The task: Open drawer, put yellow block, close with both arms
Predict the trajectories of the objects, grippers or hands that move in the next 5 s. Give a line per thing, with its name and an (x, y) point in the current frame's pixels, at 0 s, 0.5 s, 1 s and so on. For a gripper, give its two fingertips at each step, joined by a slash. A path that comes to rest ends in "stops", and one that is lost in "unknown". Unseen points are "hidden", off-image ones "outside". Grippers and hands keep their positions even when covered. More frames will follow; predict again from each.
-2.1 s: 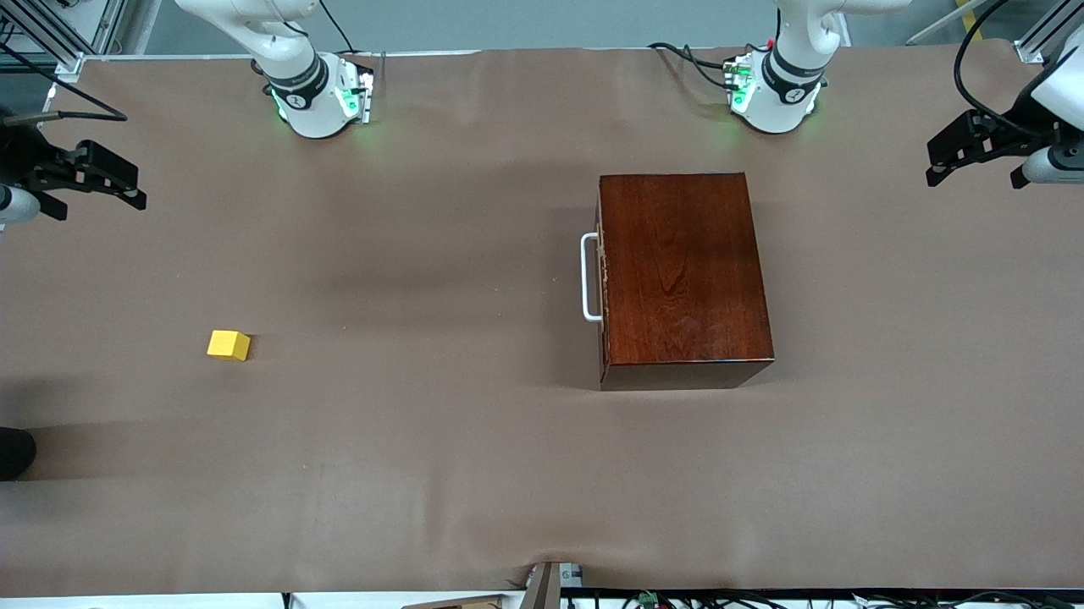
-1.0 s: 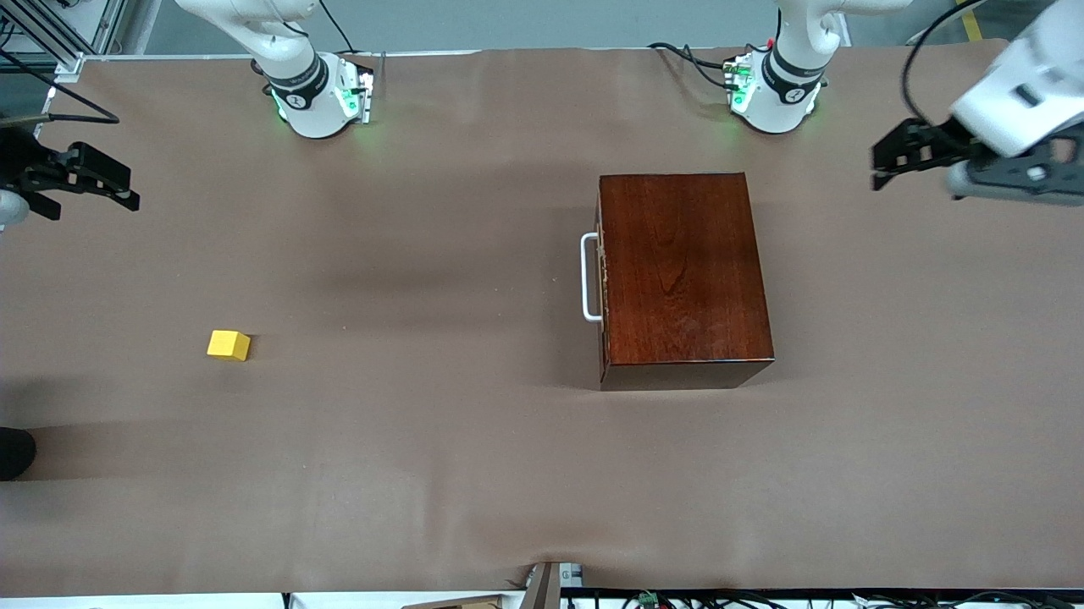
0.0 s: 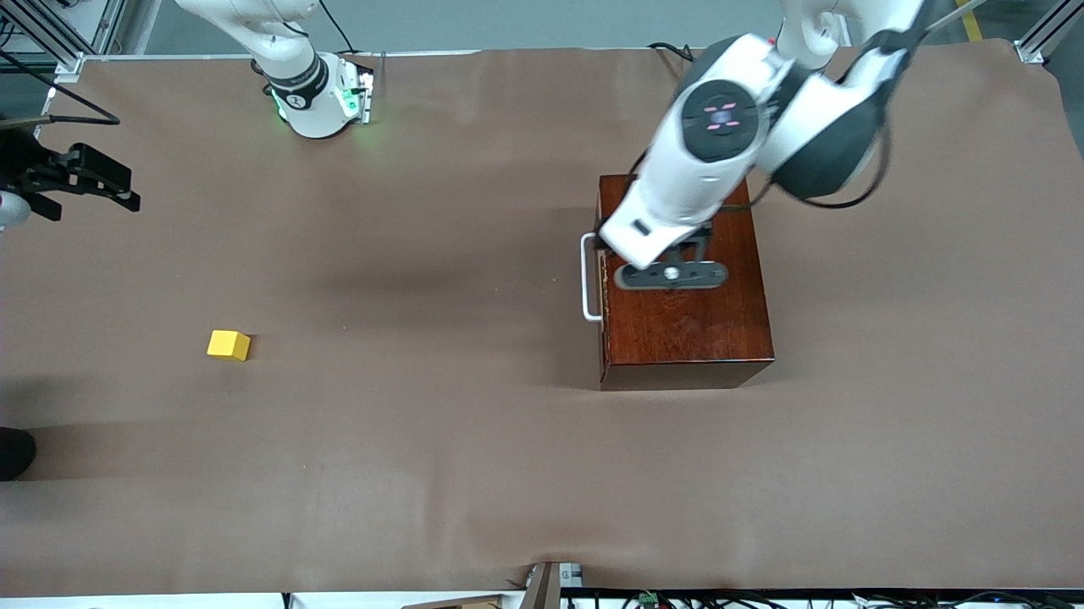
wooden drawer with white handle: (661, 279) (661, 279) (661, 279) (661, 279) (661, 279) (652, 279) (634, 279) (618, 279) (604, 279) stops
robot's left gripper: (614, 251)/(673, 250) (541, 291)/(595, 283) (520, 286)/(569, 277) (538, 285)/(584, 276) (545, 285)/(589, 276) (539, 288)/(584, 278) (520, 293)/(565, 280) (487, 288)/(533, 277) (480, 287)/(526, 276) (485, 275)/(531, 261) (488, 259)/(540, 243)
robot's right gripper: (63, 213)/(136, 205) (63, 213)/(136, 205) (63, 213)/(136, 205) (63, 213)/(136, 205) (63, 213)/(135, 205) (61, 213)/(134, 205) (61, 213)/(133, 205) (59, 221)/(130, 213) (54, 232)/(125, 226) (68, 248)/(135, 242) (87, 278)/(150, 274)

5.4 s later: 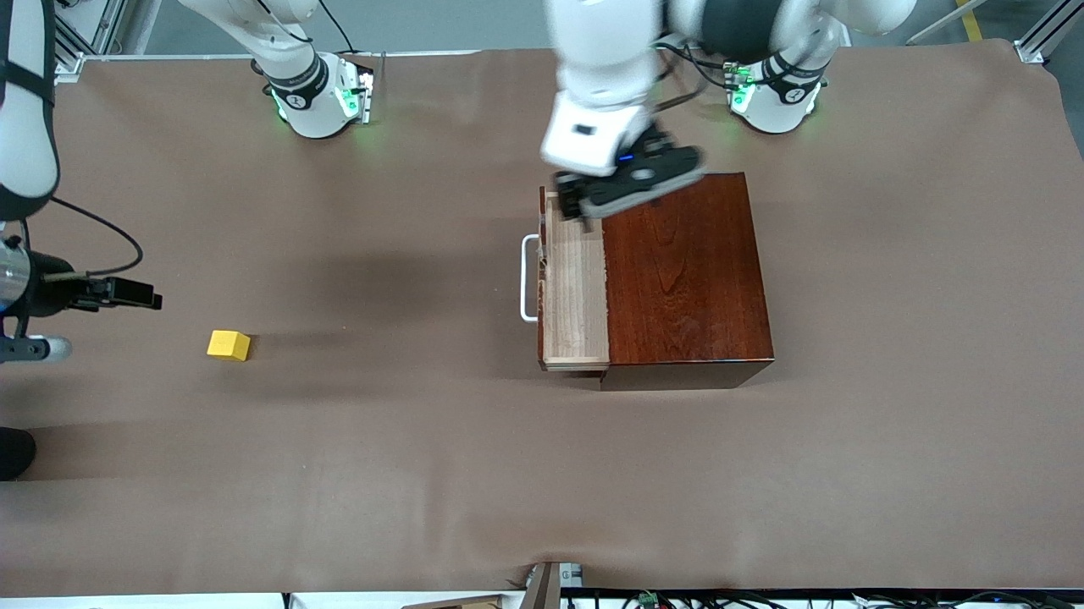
yellow block: (229, 345) (229, 345) (229, 345) (229, 345) (229, 345) (229, 345) (228, 345) (222, 340) (229, 330) (238, 311) (253, 278)
robot's left gripper: (589, 227)/(651, 204) (713, 212)/(781, 186) (833, 184)/(907, 160) (920, 186)/(998, 165) (933, 200)/(1011, 187) (911, 198)/(986, 193) (927, 195)/(1006, 193) (923, 194)/(1001, 194) (916, 195)/(994, 195) stops
robot's right gripper: (99, 305)/(157, 303) (121, 335)/(175, 335) (133, 344)/(183, 345) (162, 348)/(207, 351) (183, 344)/(226, 347) (190, 345)/(232, 348) (207, 344)/(233, 346) (204, 339)/(229, 340) (213, 329)/(240, 332) (223, 311)/(251, 317) (209, 272)/(237, 281)

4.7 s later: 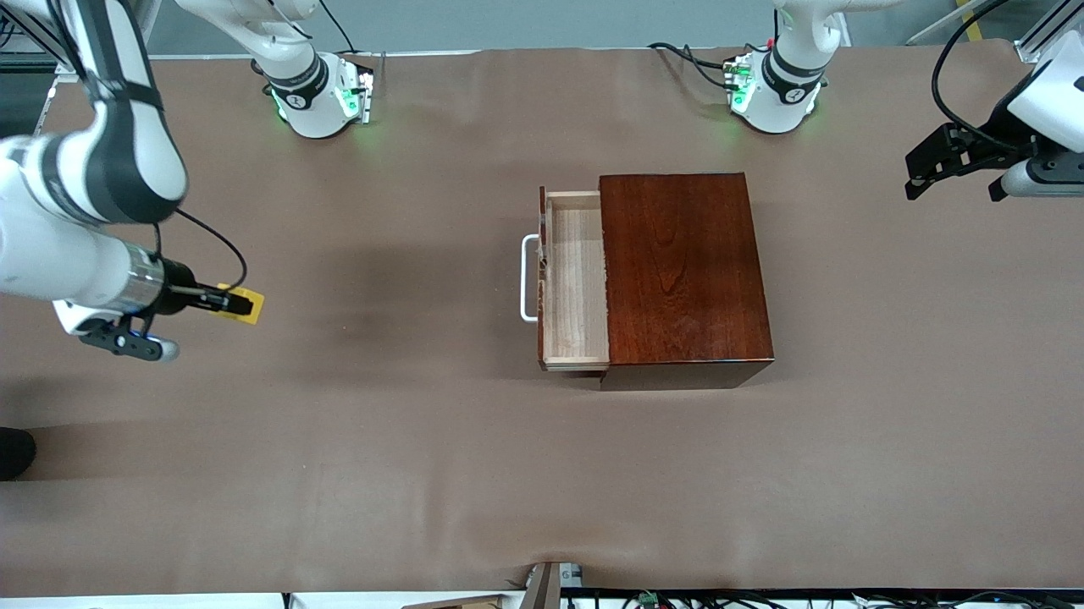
yellow block: (241, 304) (259, 266) (366, 230) (447, 231) (495, 238) (531, 246) (558, 252) (567, 257) stops
robot's right gripper: (219, 300)/(247, 307) (230, 260)/(258, 272) (354, 220)/(380, 237) (431, 217)/(451, 241) (498, 234)/(512, 261) (532, 237)/(542, 265) (554, 239)/(560, 267) (562, 241)/(568, 268) (566, 249)/(570, 275) (555, 248)/(564, 292) (538, 261)/(544, 311)

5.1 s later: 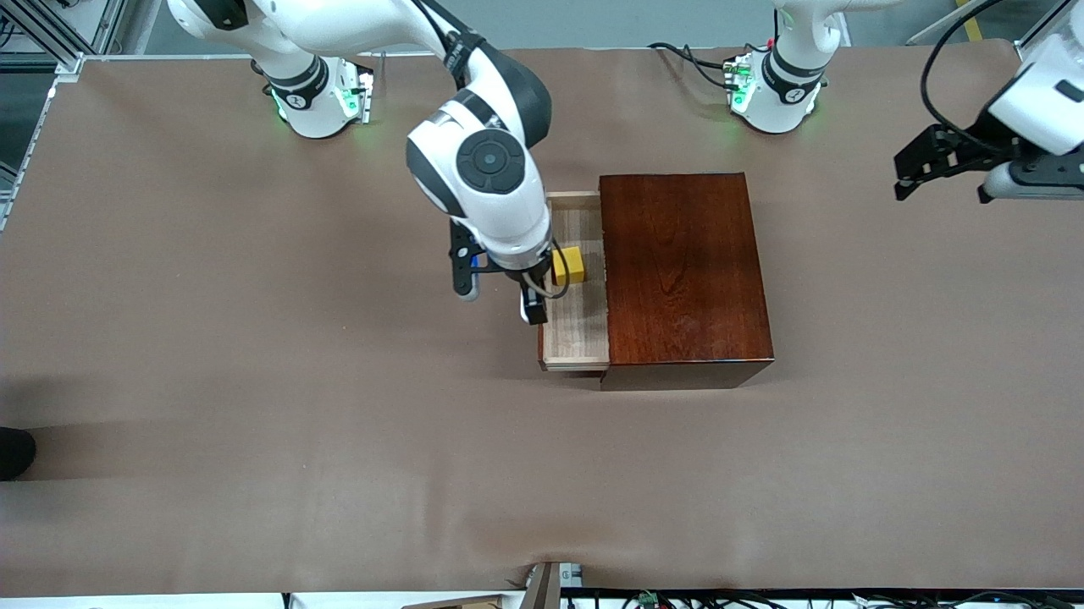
yellow block: (567, 264) (567, 264) (567, 264) (567, 264) (567, 264) (567, 264) (568, 264) (584, 264) (602, 264) hidden hidden
wooden drawer with white handle: (600, 279) (600, 279) (600, 279) (600, 279) (600, 279) (600, 279) (600, 279) (617, 279) (637, 279) (647, 279) (654, 279)
robot's left gripper: (901, 195)/(979, 197) (799, 203)/(870, 204) (610, 191)/(674, 185) (500, 248)/(552, 229) (456, 287)/(495, 260) (471, 309)/(497, 273) (493, 309)/(514, 271) (505, 307)/(524, 267) (538, 309)/(553, 267) (553, 307)/(567, 264) (563, 305)/(576, 261)
robot's right gripper: (534, 263)/(541, 313) (480, 262)/(495, 315) (416, 260)/(445, 310) (315, 265)/(355, 309) (249, 264)/(298, 300) (170, 256)/(227, 278) (114, 251)/(178, 257) (79, 217)/(151, 209) (119, 218)/(188, 205) (97, 217)/(167, 199) (79, 214)/(151, 198)

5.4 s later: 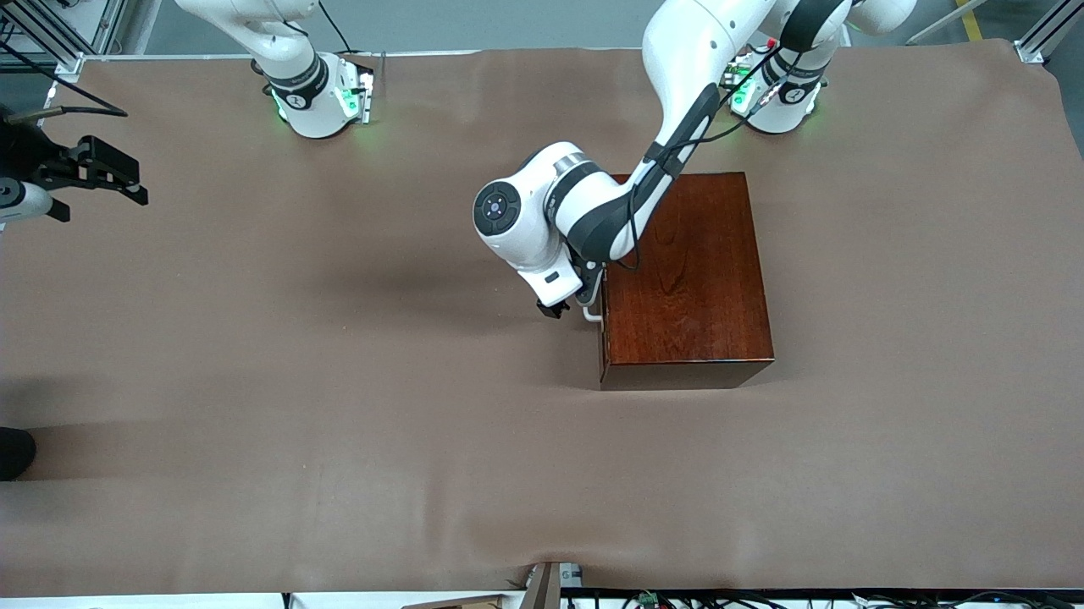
robot's left gripper: (565, 305)/(577, 261) (553, 295)/(569, 251) (557, 260)/(590, 217) (618, 261)/(662, 220) (689, 246)/(743, 210) (771, 232)/(835, 205) (812, 211)/(881, 195) (839, 208)/(912, 200) (875, 204)/(953, 204) (881, 203)/(958, 206) (894, 202)/(972, 205)

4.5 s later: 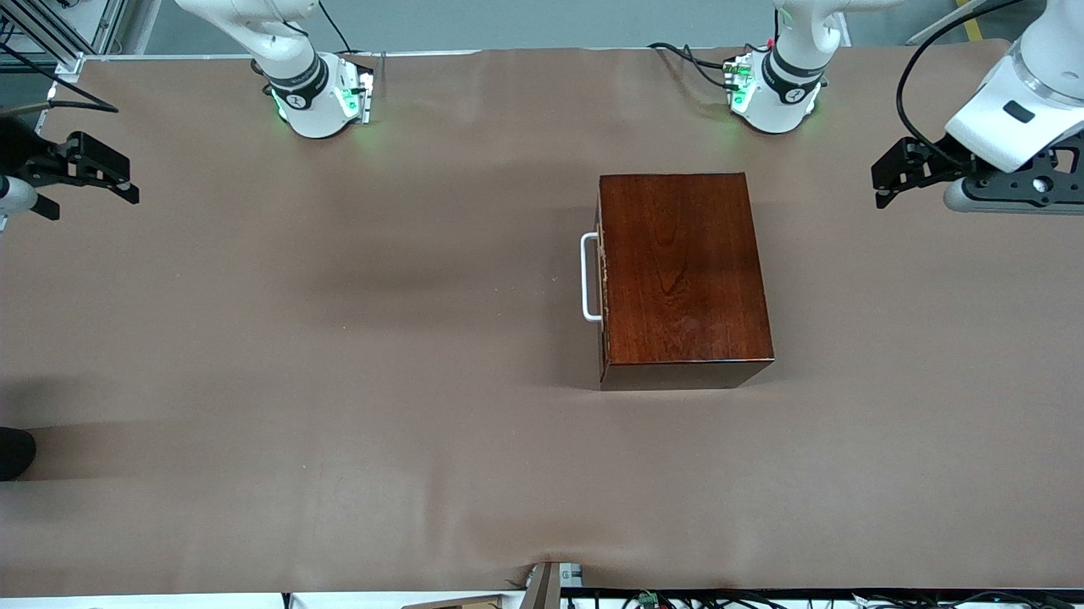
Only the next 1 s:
robot's left gripper: (881, 203)/(959, 206) (894, 202)/(973, 205) (912, 201)/(992, 202)

